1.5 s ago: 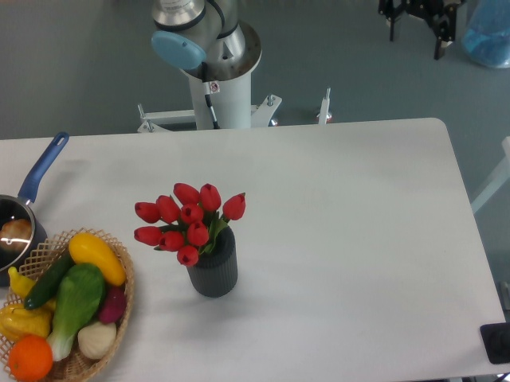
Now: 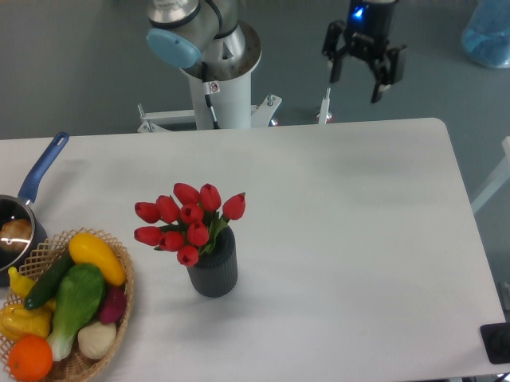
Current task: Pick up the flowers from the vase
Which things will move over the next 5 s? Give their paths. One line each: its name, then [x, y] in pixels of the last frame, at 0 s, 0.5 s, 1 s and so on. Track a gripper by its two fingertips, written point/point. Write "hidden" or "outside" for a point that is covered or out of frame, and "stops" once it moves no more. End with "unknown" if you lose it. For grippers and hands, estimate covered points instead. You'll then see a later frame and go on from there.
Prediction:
gripper: [374, 99]/[336, 81] [332, 132]/[297, 109] [317, 145]/[280, 121] [303, 161]/[266, 135] [284, 189]/[247, 160] [276, 203]/[240, 172] [265, 224]/[230, 191] [243, 239]/[211, 203] [227, 244]/[196, 206] [220, 246]/[190, 207] [211, 243]/[191, 217]

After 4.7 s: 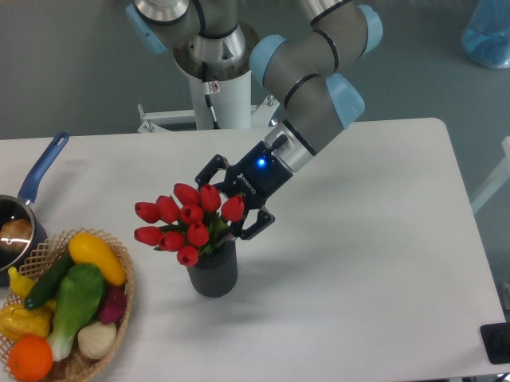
red tulip bouquet: [193, 225] [192, 226] [191, 227] [191, 227] [195, 222] [201, 205] [200, 188] [195, 178] [193, 171] [190, 164] [202, 161]
gripper: [215, 244]/[190, 212] [210, 242]/[192, 218] [207, 239]/[194, 222] [205, 238]/[193, 222] [210, 231]/[197, 217] [218, 213]/[204, 198] [216, 201]/[201, 185] [208, 189]/[194, 174] [207, 180]/[193, 164] [204, 170]/[191, 155] [211, 162]/[200, 150]

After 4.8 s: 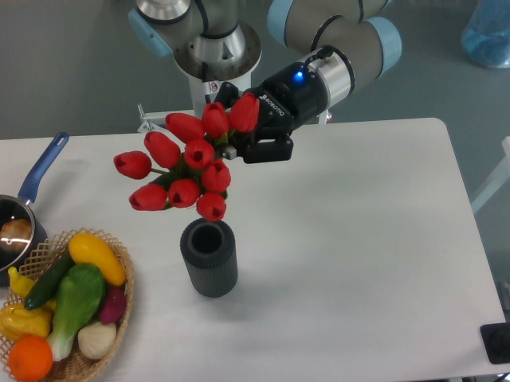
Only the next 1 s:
red tulip bouquet: [191, 161] [222, 162] [281, 159]
gripper: [204, 162]/[193, 151] [231, 163]/[219, 152] [289, 159]/[276, 148]

